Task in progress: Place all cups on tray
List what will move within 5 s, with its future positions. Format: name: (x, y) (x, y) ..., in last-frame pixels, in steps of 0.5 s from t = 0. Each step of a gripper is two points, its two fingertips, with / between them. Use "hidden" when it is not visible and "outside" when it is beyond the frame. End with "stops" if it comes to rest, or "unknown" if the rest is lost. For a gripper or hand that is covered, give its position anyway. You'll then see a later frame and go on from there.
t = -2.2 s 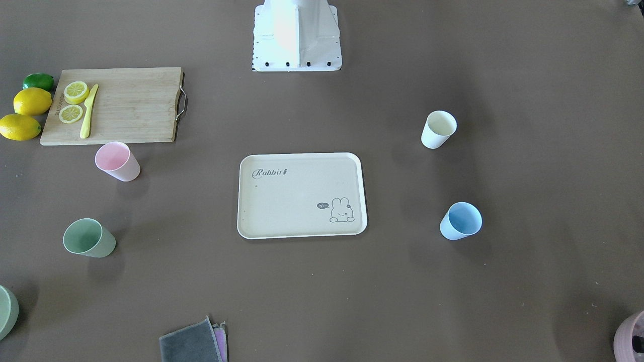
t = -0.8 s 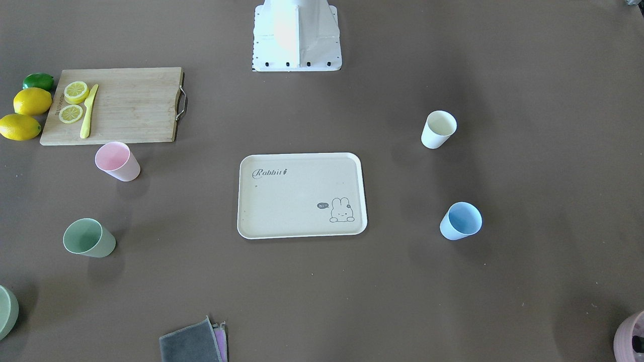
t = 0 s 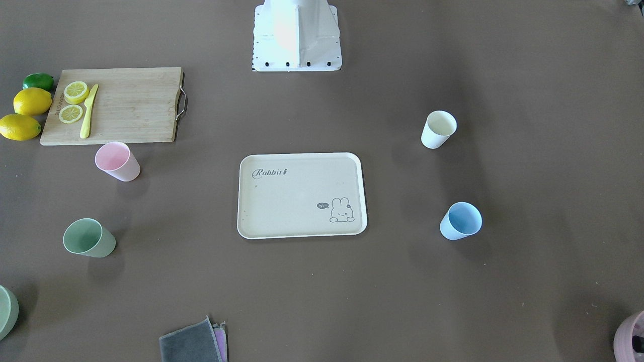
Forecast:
pink cup: (118, 162) (118, 162) (118, 162) (118, 162) (118, 162) (118, 162) (118, 162) (118, 162) (120, 161) (125, 159) (141, 157)
robot's left gripper: outside outside outside/(641, 118) (628, 133)/(594, 123) (546, 134)/(512, 128) (492, 129)/(460, 123) (480, 127)/(448, 120) (476, 123)/(444, 116) (468, 119)/(436, 112) (470, 123)/(440, 118) (464, 130)/(444, 127)
robot's right gripper: outside outside outside outside (14, 133)/outside (76, 137)/(38, 153) (100, 149)/(67, 161) (108, 162)/(80, 171) (111, 163)/(92, 169) (108, 162)/(107, 163) (123, 162)/(122, 163)

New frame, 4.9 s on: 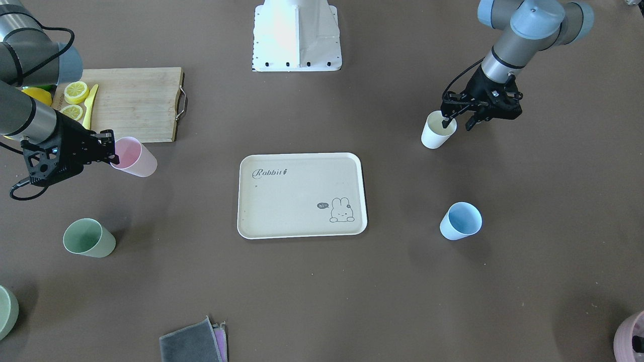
pink cup: (134, 157) (174, 158) (215, 159) (238, 162) (243, 165) (247, 169) stops
cream cup: (439, 130) (412, 133) (385, 137) (367, 144) (358, 154) (350, 164) (344, 170) stops
green cup: (90, 237) (90, 237) (90, 237) (90, 237) (90, 237) (90, 237) (90, 237) (90, 237) (99, 237) (112, 236) (124, 235)
robot's left gripper: (467, 128)/(443, 125) (449, 131)/(443, 131) (415, 131)/(414, 131) (370, 152)/(369, 152) (358, 168)/(357, 167) (376, 166)/(347, 162) (440, 178)/(403, 171) (493, 199)/(454, 194) (501, 203)/(462, 199) (507, 206)/(467, 202) (505, 211)/(470, 209)
robot's right gripper: (118, 161)/(117, 162) (164, 163)/(163, 164) (210, 159)/(209, 160) (228, 166)/(227, 166) (233, 168)/(232, 168) (225, 171)/(199, 177) (133, 210)/(92, 216) (66, 242)/(24, 246) (74, 236)/(34, 240) (79, 232)/(58, 234) (101, 233)/(100, 233)

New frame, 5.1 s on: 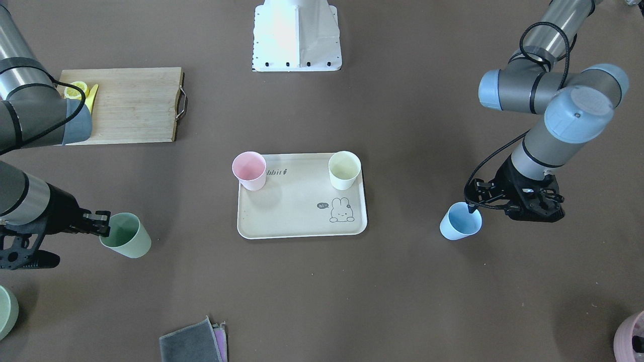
green cup: (126, 235) (199, 216) (233, 206) (242, 204) (250, 201) stops
blue cup: (461, 221) (461, 221) (435, 217) (391, 210) (347, 204) (339, 203) stops
robot's left gripper: (504, 212)/(470, 209) (486, 213)/(464, 212) (465, 216)/(463, 216) (404, 204)/(403, 204) (357, 198)/(355, 197) (378, 202)/(356, 200) (477, 195)/(438, 188) (597, 185)/(555, 175) outside/(615, 146) outside/(623, 143) outside/(623, 143)
robot's right gripper: (108, 232)/(106, 232) (185, 214)/(184, 214) (231, 195)/(230, 195) (239, 193)/(237, 193) (249, 196)/(219, 195) (217, 203)/(178, 203) (116, 223)/(74, 226) outside outside outside outside

